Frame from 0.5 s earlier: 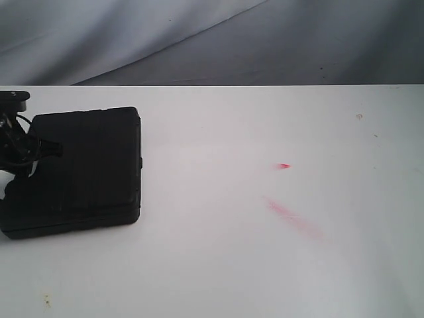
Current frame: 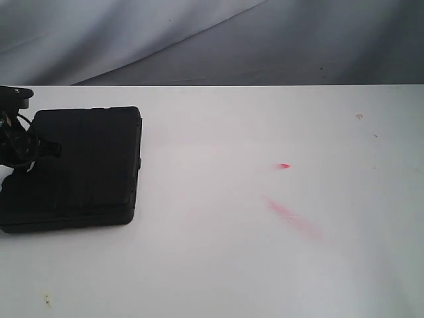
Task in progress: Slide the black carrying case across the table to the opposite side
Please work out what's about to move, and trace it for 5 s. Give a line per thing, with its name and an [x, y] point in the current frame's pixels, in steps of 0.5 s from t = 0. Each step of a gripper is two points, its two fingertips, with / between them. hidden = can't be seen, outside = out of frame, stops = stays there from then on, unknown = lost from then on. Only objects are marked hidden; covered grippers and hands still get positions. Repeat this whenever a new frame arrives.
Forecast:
black carrying case: [73, 168] [73, 168] [72, 167] [73, 168] [79, 170] [84, 171] stops
robot's left gripper: [24, 164]/[33, 165] [25, 161]/[33, 162] [26, 161]/[34, 162] [27, 162]/[36, 163] [34, 164]/[42, 165] [39, 164]/[47, 165] [39, 164]/[48, 165] [33, 161]/[56, 163] [28, 144]/[52, 146] [21, 119]/[21, 119] outside

